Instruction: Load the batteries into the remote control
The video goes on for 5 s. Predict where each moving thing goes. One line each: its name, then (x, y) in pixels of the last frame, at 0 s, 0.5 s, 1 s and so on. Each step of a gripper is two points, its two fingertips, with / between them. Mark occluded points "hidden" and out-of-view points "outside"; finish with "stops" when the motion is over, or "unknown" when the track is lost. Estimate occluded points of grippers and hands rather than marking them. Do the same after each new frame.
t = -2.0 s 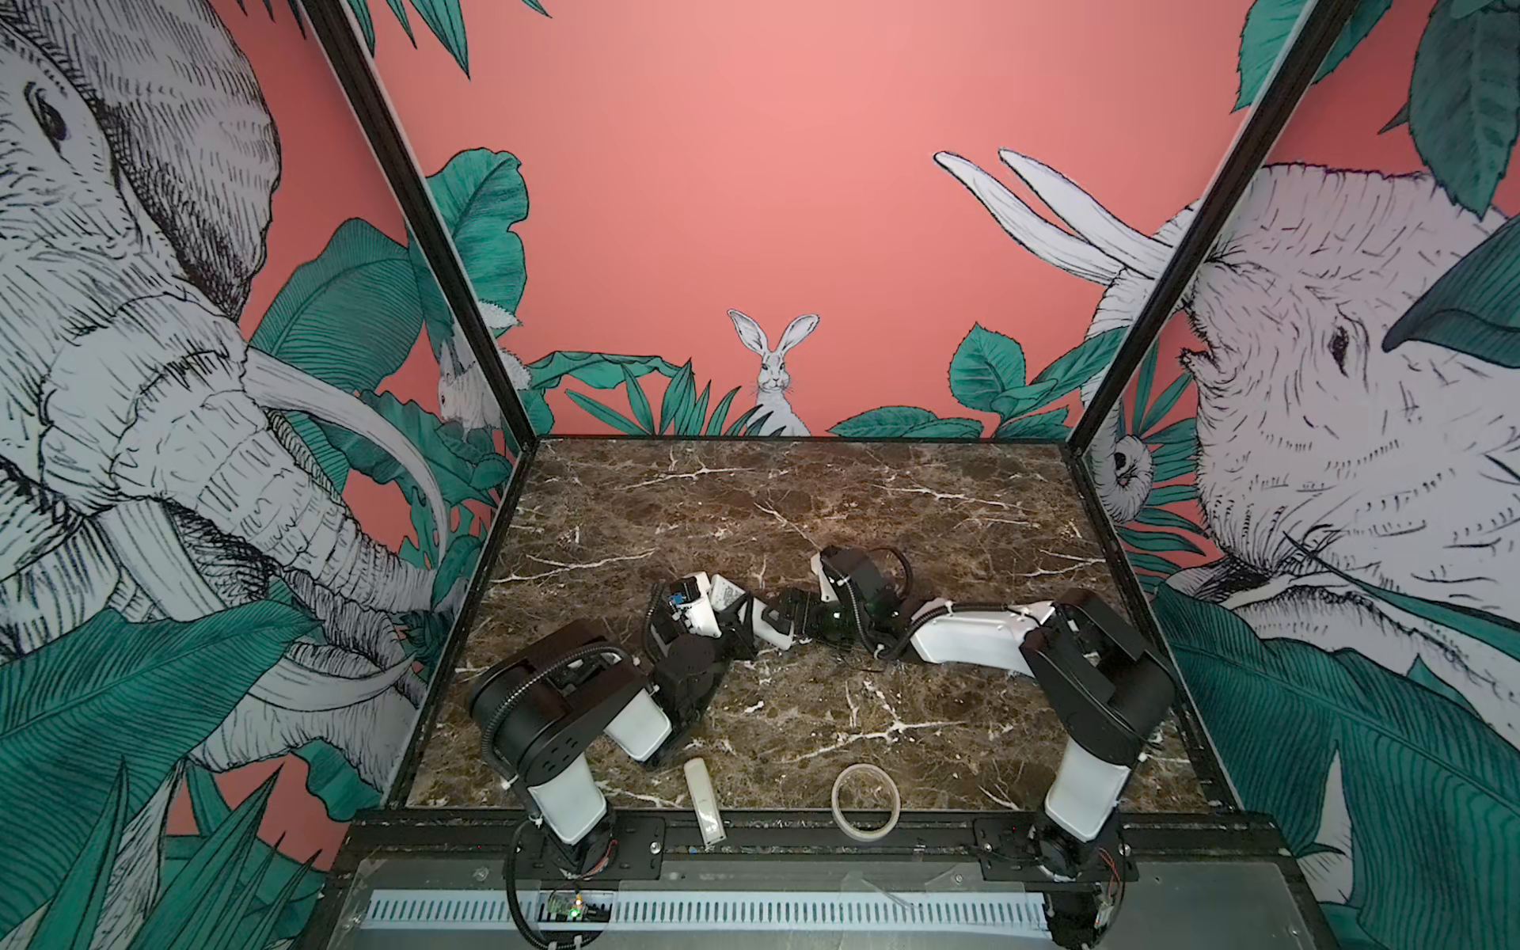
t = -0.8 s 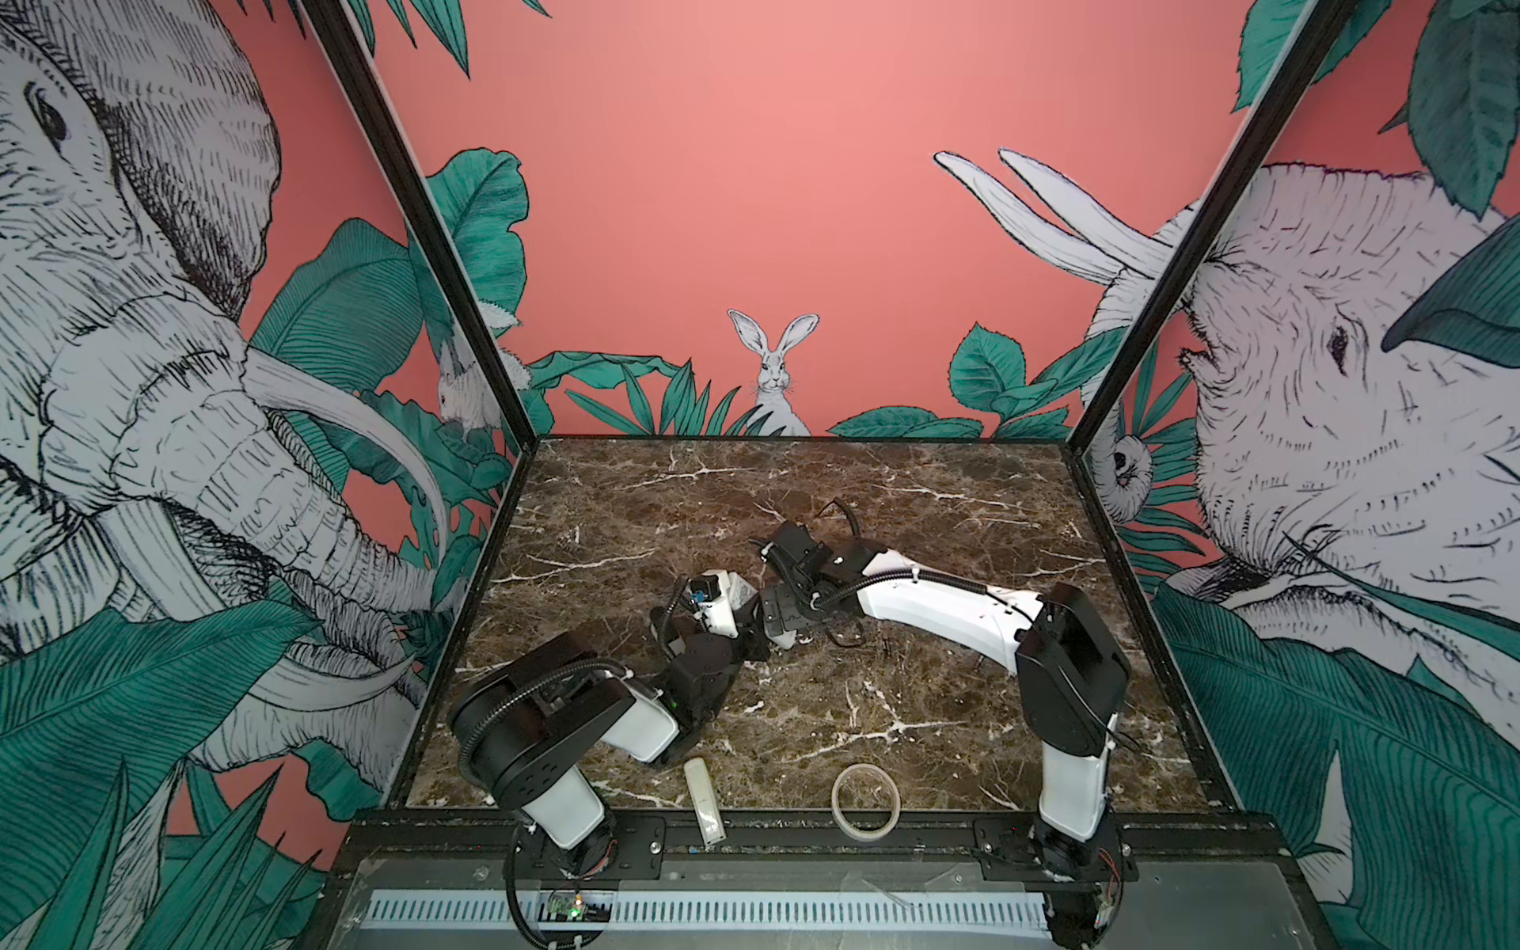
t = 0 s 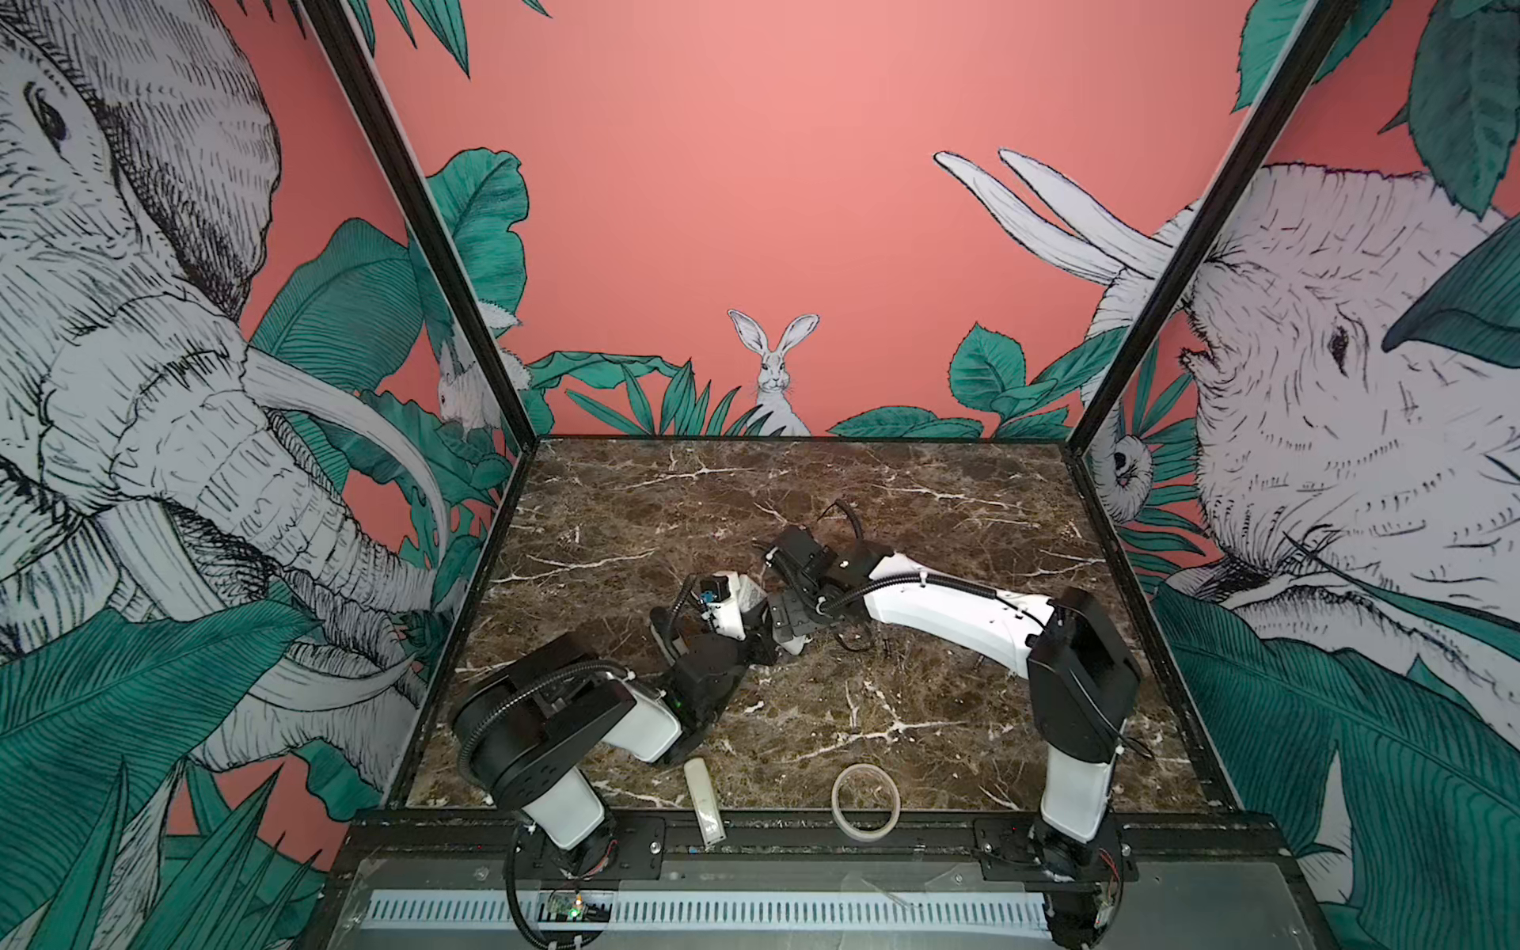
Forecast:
robot's right gripper: (786, 618)/(844, 602) (792, 620)/(850, 603) (793, 623)/(851, 604) (783, 613)/(840, 593) (818, 627)/(872, 610) (798, 626)/(851, 613) (802, 630)/(854, 620) (807, 629)/(860, 619) (830, 635)/(886, 625) (801, 625)/(853, 617) (802, 631)/(853, 631)

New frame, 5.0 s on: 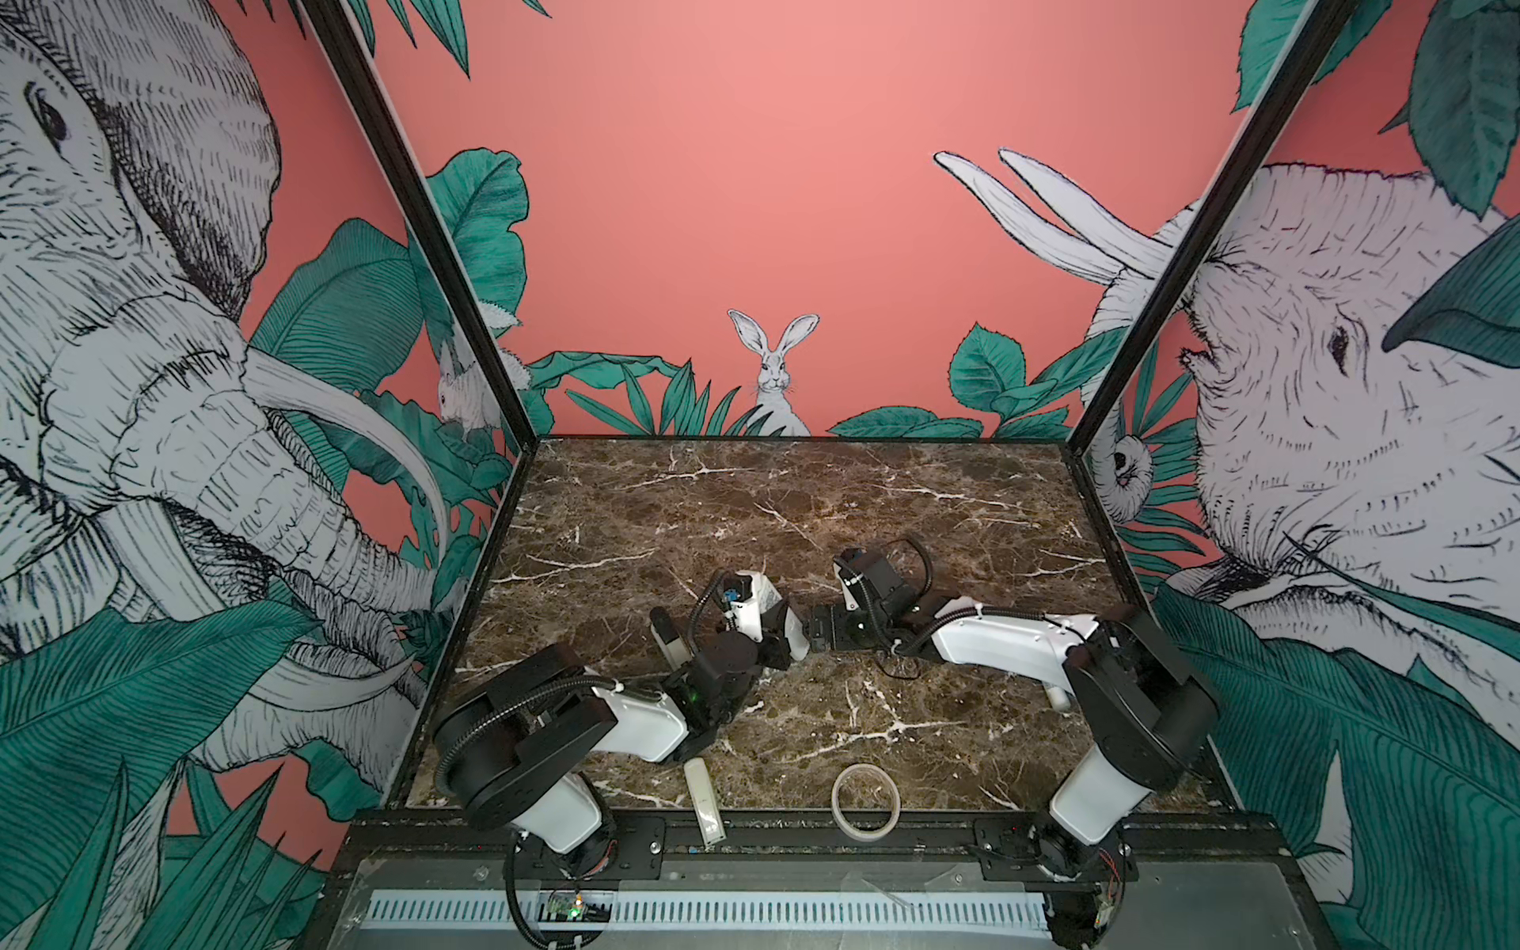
white remote control: (781, 617) (778, 617) (775, 617) (772, 617) (769, 617) (767, 617) (758, 613) (748, 608) (753, 606) (767, 606) (777, 606)
robot's left gripper: (777, 604)/(787, 606) (773, 603)/(784, 605) (771, 604)/(781, 605) (765, 603)/(775, 603) (760, 603)/(770, 603) (758, 604)/(768, 603) (754, 602)/(763, 601) (742, 595)/(752, 594) (750, 593)/(760, 593) (767, 595)/(777, 596) (773, 594)/(784, 596)
robot's right gripper: (802, 631)/(853, 629) (796, 625)/(840, 637) (782, 609)/(820, 624) (776, 617)/(813, 630) (773, 618)/(806, 630) (779, 625)/(810, 636) (773, 622)/(806, 634) (762, 615)/(811, 622) (771, 615)/(828, 609) (789, 615)/(846, 596) (800, 613)/(855, 588)

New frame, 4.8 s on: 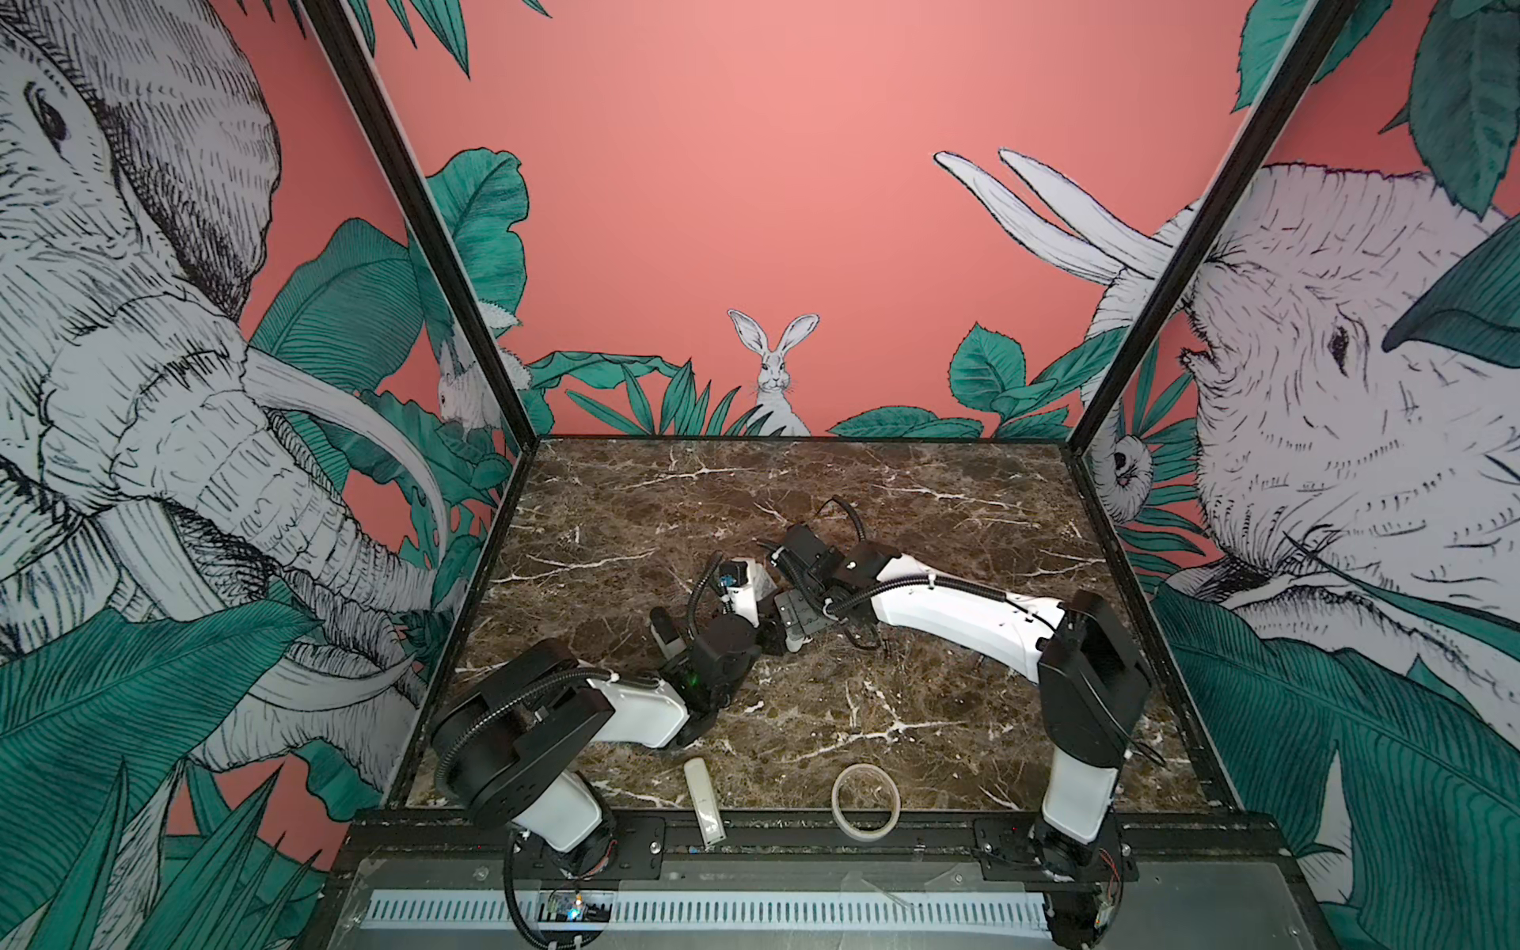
white remote control: (777, 606) (778, 607) (780, 617) (781, 633) (769, 655) (757, 656) (750, 653) (748, 651) (746, 651) stops
small white battery cover: (793, 636) (811, 641) (828, 646) (844, 650) stops
robot's left gripper: (772, 594)/(782, 596) (774, 594)/(784, 595) (775, 594)/(785, 596) (782, 616)/(792, 619) (772, 643)/(781, 649) (758, 633)/(767, 640) (755, 634)/(765, 640) (753, 632)/(762, 639) (751, 632)/(760, 638) (743, 630)/(753, 636) (736, 626)/(747, 632)
robot's right gripper: (797, 613)/(853, 589) (811, 612)/(866, 588) (848, 653)/(902, 630) (875, 651)/(933, 639) (913, 654)/(972, 658) (916, 662)/(971, 647) (952, 676)/(1011, 677) (959, 667)/(993, 671) (959, 656)/(972, 656) (915, 617)/(921, 614) (889, 597)/(896, 586)

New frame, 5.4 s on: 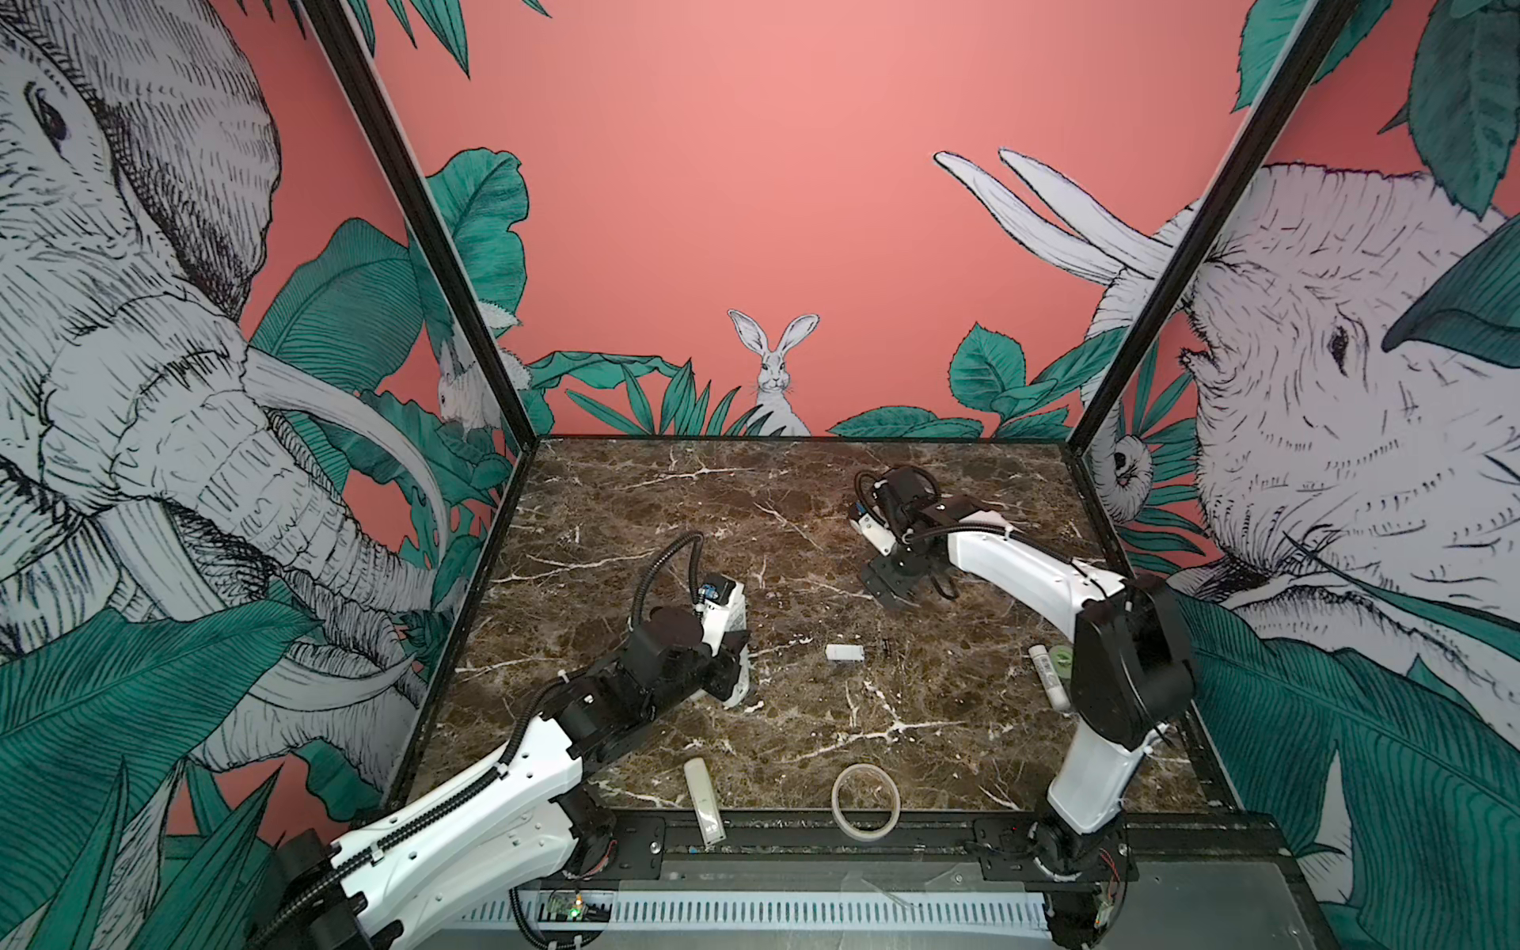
white remote control: (734, 646) (734, 644) (732, 636) (726, 631) (723, 628) (720, 625) (717, 620) (715, 617) (715, 617) (723, 618) (741, 612)
robot's left gripper: (737, 627)/(747, 632) (737, 625)/(747, 630) (735, 616)/(745, 622) (727, 613)/(737, 618) (725, 612)/(736, 617) (722, 608)/(733, 612) (717, 601)/(727, 605) (715, 599)/(725, 603) (713, 598)/(724, 602) (723, 603)/(733, 607) (742, 589)/(752, 594)
robot's right gripper: (874, 590)/(916, 554) (892, 575)/(941, 603) (903, 566)/(934, 602) (901, 577)/(918, 607) (897, 580)/(910, 607) (905, 567)/(917, 597) (913, 556)/(921, 584) (910, 559)/(914, 569) (923, 566)/(927, 570) (924, 605)/(929, 607) (906, 627)/(913, 628)

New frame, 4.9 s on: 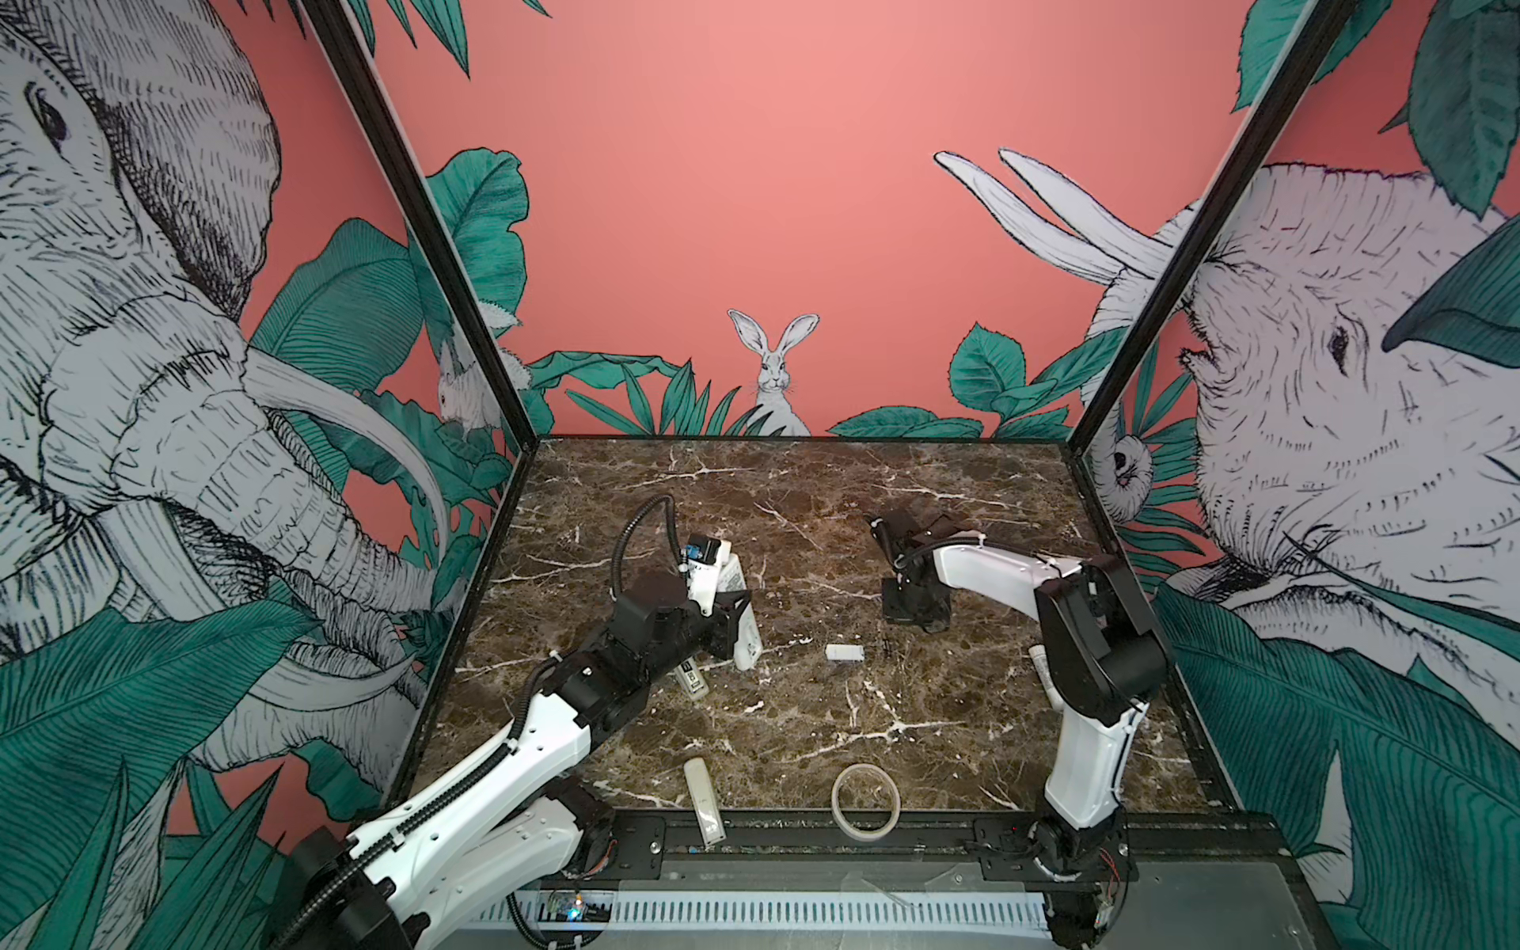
small dark battery: hidden hidden hidden hidden (806, 633) (789, 628) (780, 624) (774, 622) stops
robot's left gripper: (739, 589)/(749, 593) (755, 588)/(764, 593) (768, 591)/(777, 595) (769, 574)/(776, 575) (760, 568)/(766, 568) (757, 570)/(763, 570) (754, 570)/(760, 569) stops
robot's right gripper: (907, 627)/(914, 627) (902, 628)/(908, 628) (881, 645)/(886, 643) (838, 644)/(843, 640) (801, 639)/(806, 634) (786, 633)/(791, 629) (781, 633)/(786, 628) (777, 631)/(783, 626) stops

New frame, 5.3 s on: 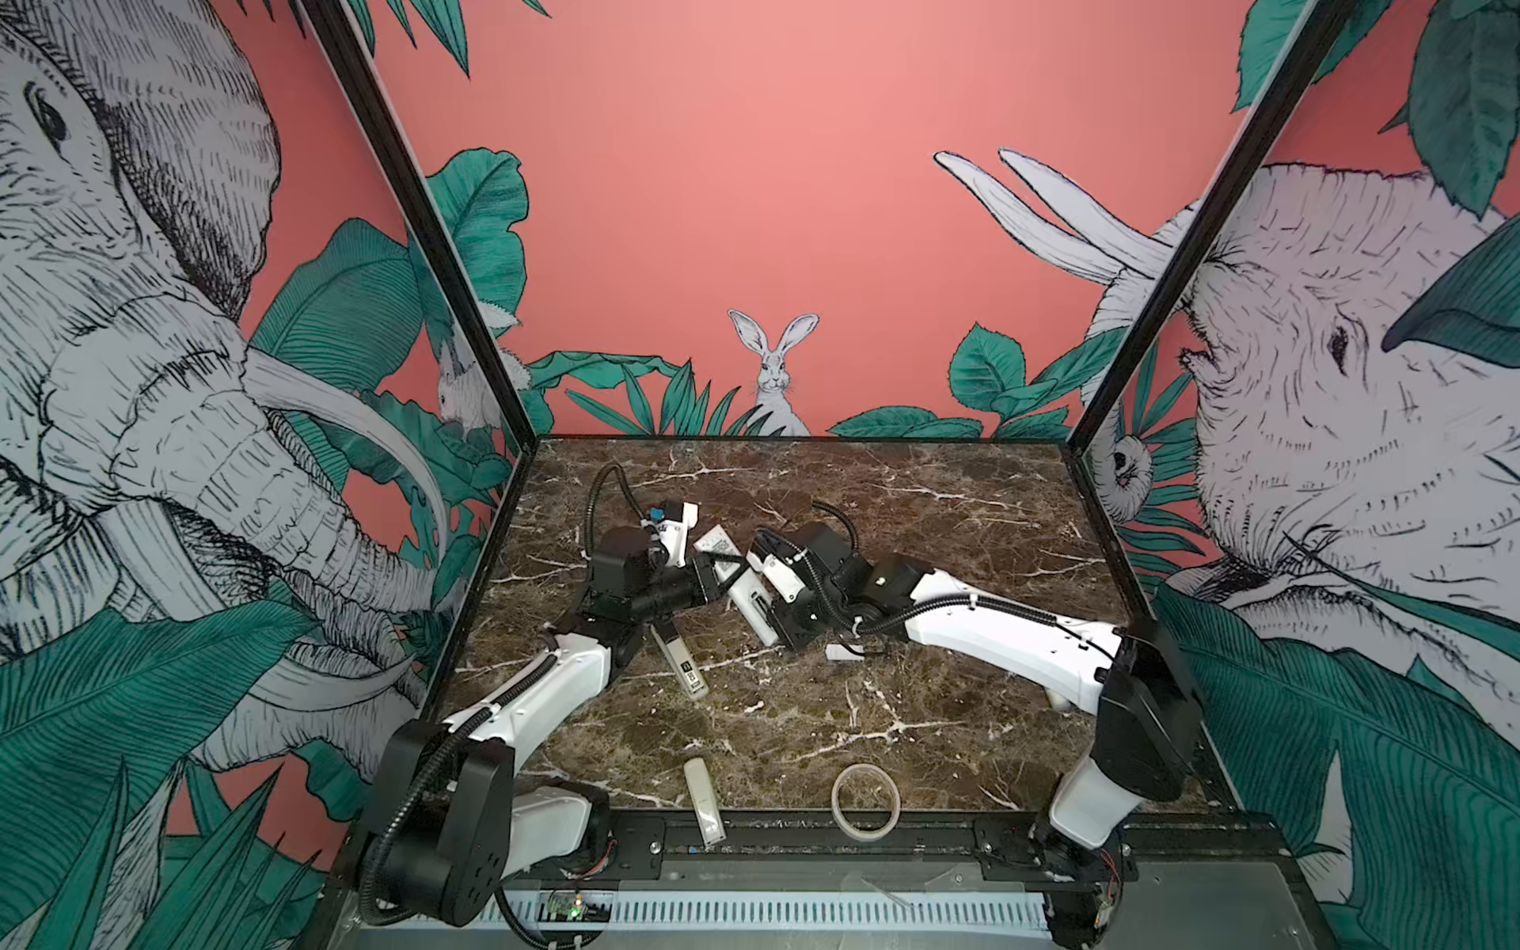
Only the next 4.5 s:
white remote control: (739, 587) (732, 581) (733, 584) (744, 595) (746, 598) (748, 598) (744, 603) (735, 611) stops
small dark battery: (765, 613) (760, 608) (759, 611) (766, 624) (767, 627) (768, 627) (763, 631) (752, 640) stops
robot's left gripper: (743, 565)/(749, 563) (738, 560)/(743, 558) (736, 559)/(741, 557) (747, 579)/(752, 578) (755, 576)/(759, 577) (756, 575)/(760, 575) (751, 578)/(756, 578) (739, 593)/(746, 592) stops
robot's right gripper: (770, 619)/(775, 616) (766, 610)/(768, 608) (767, 608)/(772, 604) (798, 619)/(821, 599) (771, 637)/(793, 617) (770, 630)/(781, 621) (778, 634)/(822, 601) (846, 626)/(901, 608) (861, 628)/(908, 618) (875, 639)/(898, 635)

